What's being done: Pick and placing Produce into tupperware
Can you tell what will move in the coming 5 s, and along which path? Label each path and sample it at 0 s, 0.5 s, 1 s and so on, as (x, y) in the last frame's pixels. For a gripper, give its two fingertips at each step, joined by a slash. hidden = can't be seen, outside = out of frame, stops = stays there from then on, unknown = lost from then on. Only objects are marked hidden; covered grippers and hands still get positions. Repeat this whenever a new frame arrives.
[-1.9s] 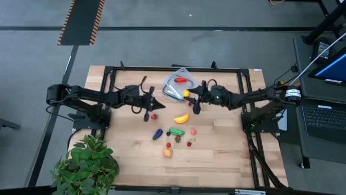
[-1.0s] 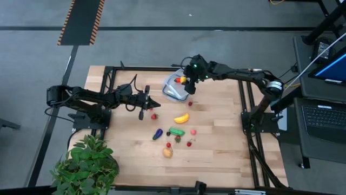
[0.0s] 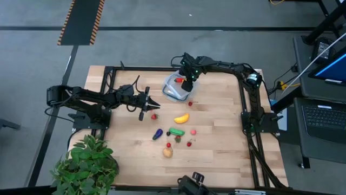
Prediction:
robot's left gripper: (161, 106)/(160, 108) (161, 107)/(161, 107) (161, 107)/(161, 107) (161, 106)/(160, 108) (161, 107)/(161, 109) (163, 109)/(163, 115) (160, 122)/(161, 128) (162, 130)/(163, 136) (157, 133)/(159, 138) stops
robot's right gripper: (184, 87)/(187, 82) (183, 87)/(187, 81) (180, 84)/(182, 80) (179, 86)/(179, 86) (183, 94)/(183, 94) (193, 98)/(193, 98) (202, 107)/(202, 107) (204, 115)/(204, 115) (204, 118)/(204, 118) stops

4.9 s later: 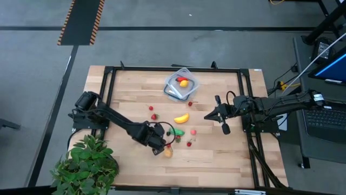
purple toy eggplant: hidden hidden hidden hidden hidden hidden hidden (164, 128) (169, 129) (172, 128) (173, 125)
robot's left gripper: (156, 135)/(159, 141) (156, 134)/(159, 139) (157, 131)/(160, 137) (156, 132)/(159, 137) (157, 133)/(159, 136) (157, 129)/(158, 133) (159, 126)/(161, 130) (164, 129)/(165, 133) (171, 130)/(171, 134) (174, 130)/(173, 134) (175, 125)/(175, 129)

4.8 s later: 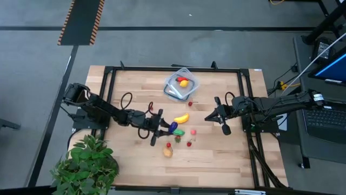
purple toy eggplant: (173, 128) (172, 121) (172, 116) (173, 117) (174, 109) (179, 96) (183, 91) hidden hidden hidden hidden
robot's left gripper: (175, 129)/(174, 133) (175, 119)/(175, 122) (174, 117)/(174, 121) (175, 117)/(176, 122) (177, 110)/(177, 114) (179, 97)/(180, 100) (184, 90)/(185, 93) (182, 85)/(183, 88) (176, 82)/(177, 85) stops

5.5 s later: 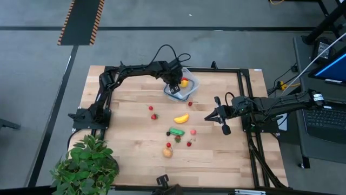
yellow toy lemon: (184, 83) (184, 83) hidden hidden hidden hidden (185, 92) (185, 92) (183, 92) (180, 92) (179, 92)
robot's left gripper: (175, 83)/(177, 86) (176, 84)/(177, 87) (176, 82)/(177, 86) (183, 78)/(185, 83) (189, 93)/(189, 98) (184, 106)/(184, 112) (176, 115)/(176, 121) (175, 116)/(175, 122) (176, 120)/(175, 125) (177, 122)/(176, 128) (174, 132)/(172, 138)

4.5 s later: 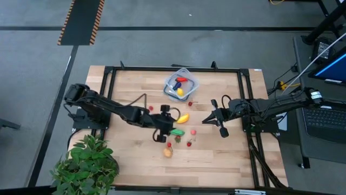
green toy cucumber: (177, 132) (177, 132) (177, 132) (177, 132) hidden hidden hidden hidden (176, 121) (173, 119) (169, 122)
robot's left gripper: (177, 122)/(176, 128) (174, 132)/(172, 138) (176, 129)/(174, 135) (177, 130)/(175, 136) (176, 130)/(174, 136) (176, 131)/(175, 136) (176, 131)/(175, 135) (176, 129)/(175, 133) (174, 119)/(174, 123) (171, 117)/(170, 121) (170, 122)/(169, 127)

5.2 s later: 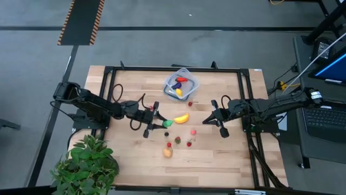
green toy cucumber: (168, 123) (168, 121) (169, 112) (172, 105) (183, 94) (185, 85) (187, 81) stops
robot's left gripper: (169, 122)/(168, 127) (170, 121)/(168, 125) (171, 111)/(171, 116) (173, 104)/(174, 108) (183, 93)/(184, 97) (182, 85)/(183, 89) (188, 82)/(188, 85) (185, 79)/(187, 83) (186, 80)/(187, 83) stops

